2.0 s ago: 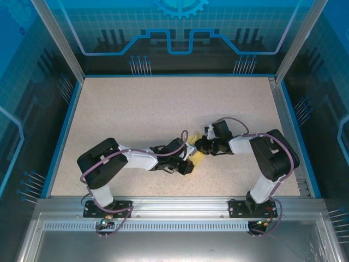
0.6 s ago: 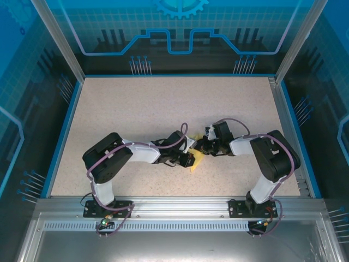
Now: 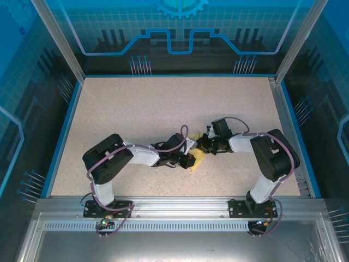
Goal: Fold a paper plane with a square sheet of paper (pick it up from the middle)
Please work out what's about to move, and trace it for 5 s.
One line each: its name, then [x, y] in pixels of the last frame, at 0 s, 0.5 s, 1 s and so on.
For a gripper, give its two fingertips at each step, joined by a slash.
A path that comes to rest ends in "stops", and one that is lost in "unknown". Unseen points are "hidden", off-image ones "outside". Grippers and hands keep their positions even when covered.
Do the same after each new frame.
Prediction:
yellow folded paper: [196, 150] [196, 149] [196, 148] [195, 151] [194, 153] [193, 153] [192, 153] [192, 152] [201, 144] [203, 137] [199, 133]
robot's left gripper: [194, 163]/[194, 163] [193, 162]/[193, 162] [192, 162]/[192, 162] [191, 165]/[192, 165] [188, 162]/[190, 163] [184, 158]/[187, 160] [181, 156]/[185, 157] [169, 151]/[181, 153] [167, 151]/[179, 152] [176, 156]/[186, 152] [188, 156]/[195, 151]
robot's right gripper: [196, 147]/[196, 147] [195, 143]/[196, 143] [198, 130]/[199, 130] [200, 126]/[202, 128] [195, 147]/[201, 150] [191, 148]/[196, 151] [187, 150]/[192, 153] [186, 153]/[187, 153] [197, 141]/[197, 141] [201, 139]/[201, 139] [196, 132]/[196, 132]

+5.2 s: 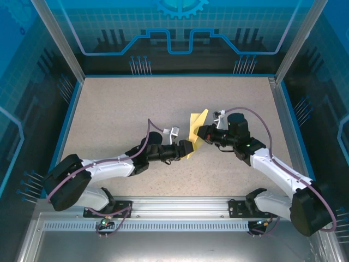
yellow folded paper: [197, 132] [198, 134] [195, 132] [170, 120] [179, 134] [185, 146] stops
robot's left gripper: [192, 151]/[197, 148] [193, 150]/[194, 149] [188, 146]/[188, 146] [158, 133]/[158, 134] [170, 151]/[170, 152] [177, 157]/[180, 165] [176, 157]/[185, 166] [152, 149]/[163, 148] [156, 146]/[166, 143] [157, 148]/[167, 145] [161, 149]/[170, 146]
robot's right gripper: [195, 132]/[195, 132] [196, 134]/[196, 134] [198, 132]/[203, 137] [207, 135]/[216, 140] [211, 134]/[221, 139] [210, 134]/[219, 139] [205, 138]/[212, 141] [183, 149]/[187, 150] [177, 150]/[180, 150] [181, 154]/[183, 154] [187, 158]/[187, 158]

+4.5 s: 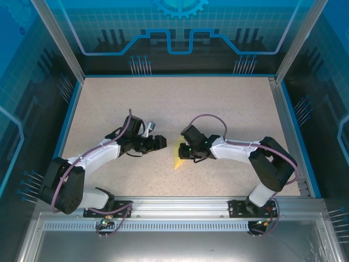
yellow folded paper: [185, 146] [187, 148] [189, 148] [189, 148] [189, 148] [189, 148] [189, 148] [190, 148] stops
robot's left gripper: [157, 148]/[167, 145] [161, 149]/[170, 147] [171, 153]/[179, 151] [176, 152]/[182, 151] [179, 147]/[182, 147] [180, 149]/[181, 149] [181, 150]/[181, 150] [182, 149]/[183, 149] [186, 149]/[187, 149] [190, 150]/[190, 150] [193, 149]/[193, 149]
robot's right gripper: [181, 154]/[183, 154] [187, 158]/[187, 158] [188, 158]/[188, 158] [188, 158]/[188, 158] [188, 158]/[188, 158] [188, 158]/[188, 158] [191, 157]/[191, 157] stops

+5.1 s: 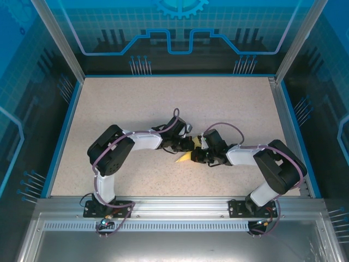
robot's left gripper: [193, 149]/[193, 149] [192, 151]/[193, 151] [192, 151]/[192, 151] [193, 149]/[193, 149] [193, 151]/[194, 151] [194, 151]/[195, 151] [191, 150]/[196, 149] [184, 150]/[190, 151] [183, 155]/[183, 155] [184, 157]/[184, 157] [187, 157]/[187, 157]

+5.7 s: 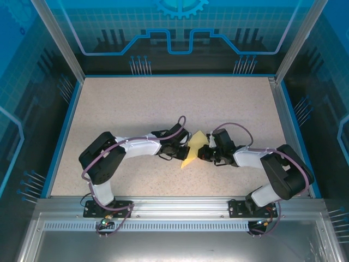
robot's left gripper: [185, 155]/[185, 155] [184, 154]/[184, 154] [184, 154]/[184, 154] [187, 156]/[187, 156] [190, 157]/[190, 157] [189, 157]/[190, 158] [187, 157]/[188, 158] [186, 157]/[186, 158] [188, 159]/[188, 159] [189, 160]/[189, 160] [189, 160]/[191, 161]

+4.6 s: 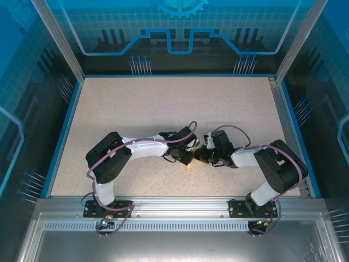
robot's left gripper: [189, 160]/[189, 160] [189, 161]/[191, 162] [190, 161]/[191, 162] [190, 161]/[192, 163] [190, 161]/[193, 163] [186, 161]/[190, 164] [186, 164]/[191, 166] [186, 165]/[190, 168] [186, 165]/[189, 167] [186, 166]/[189, 168] [183, 169]/[187, 172]
robot's right gripper: [194, 156]/[194, 156] [194, 156]/[194, 156] [197, 149]/[199, 150] [195, 151]/[198, 153] [196, 152]/[196, 152] stops

